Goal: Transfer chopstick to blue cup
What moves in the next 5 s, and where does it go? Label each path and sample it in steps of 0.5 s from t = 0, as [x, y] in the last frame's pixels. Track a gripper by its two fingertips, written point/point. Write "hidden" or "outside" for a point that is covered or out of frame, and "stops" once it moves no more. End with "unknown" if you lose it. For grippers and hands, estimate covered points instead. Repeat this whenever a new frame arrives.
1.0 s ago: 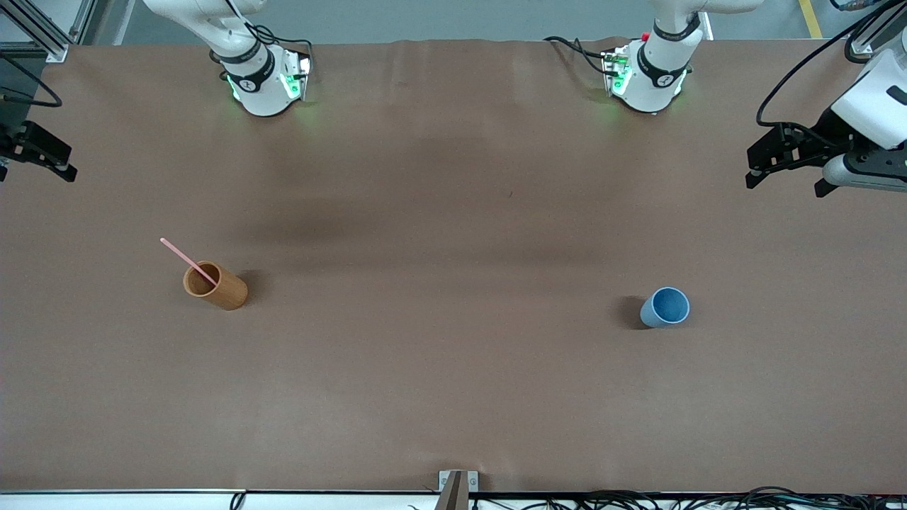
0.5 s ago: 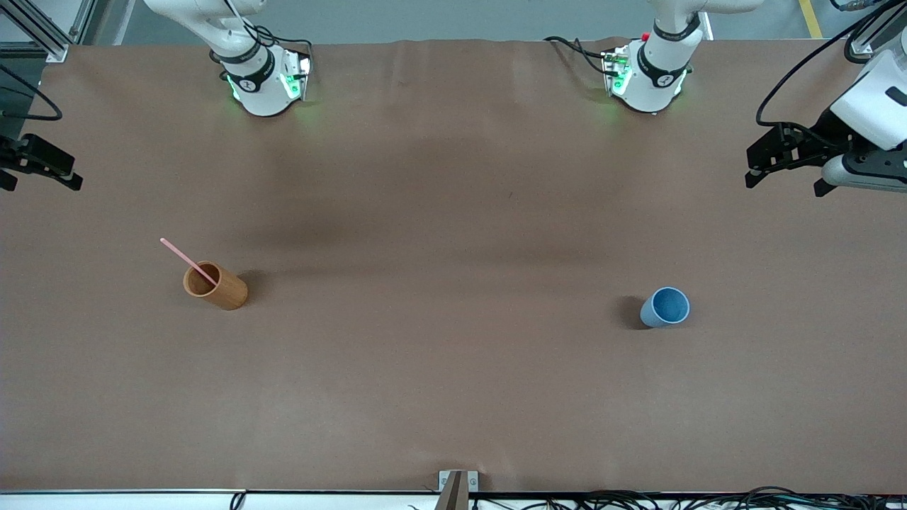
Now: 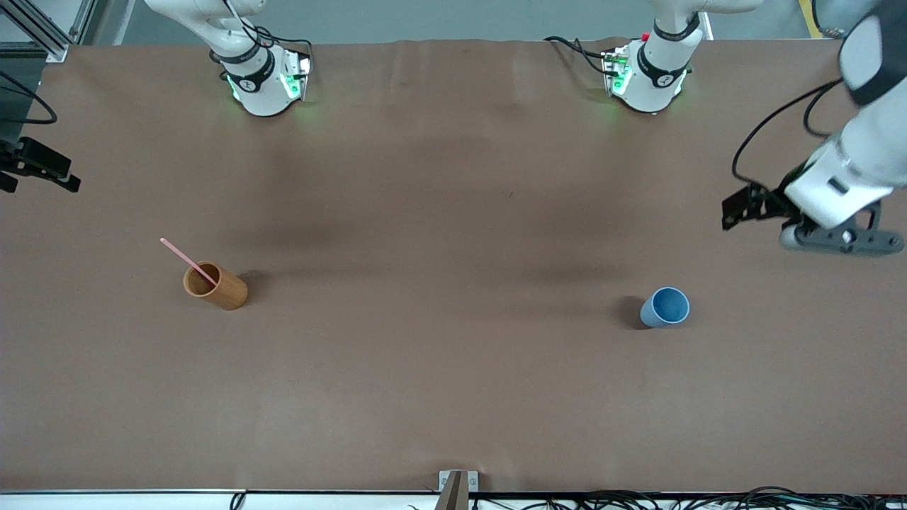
pink chopstick: [198, 269] [198, 269] [198, 269] [199, 270] [199, 271] [200, 272] [197, 272] [185, 272] [155, 257] [206, 248] [337, 235]
blue cup: [665, 307] [665, 307] [665, 307] [657, 308] [637, 311] [579, 298] [502, 274] [485, 271] stops
robot's left gripper: [726, 228]/[781, 233] [692, 293]/[737, 296] [669, 313]/[709, 315] [670, 313]/[691, 314] [673, 318]/[675, 318] [588, 297]/[590, 296] [509, 270]/[511, 269] [496, 268]/[498, 267] [492, 269]/[494, 267] [495, 279]/[525, 267] [628, 269]/[680, 265]
robot's right gripper: [18, 187]/[76, 187] [58, 210]/[101, 210] [120, 233]/[144, 234] [146, 241]/[161, 241] [159, 243]/[168, 243] [164, 243]/[170, 244] [170, 241]/[172, 241] [147, 240]/[149, 240] [102, 218]/[105, 218] [175, 210]/[180, 211] [326, 194]/[331, 196]

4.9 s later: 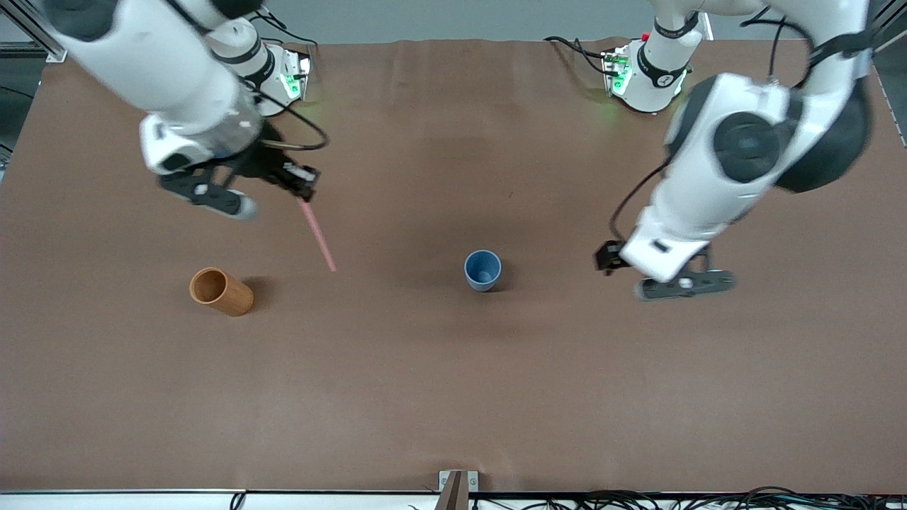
pink chopstick: [319, 234] [432, 243] [476, 245] stops
robot's left gripper: [604, 272]/[655, 266] [718, 226]/[778, 231] [731, 192]/[795, 199] [732, 194]/[795, 201] stops
robot's right gripper: [304, 195]/[308, 196] [430, 206]/[434, 208] [476, 211]/[480, 212] [479, 210]/[483, 211] [476, 222]/[485, 226] [454, 236]/[479, 244] [284, 226]/[332, 243] [111, 196]/[160, 209] [44, 158]/[94, 169] outside/[26, 154] outside/[48, 167]

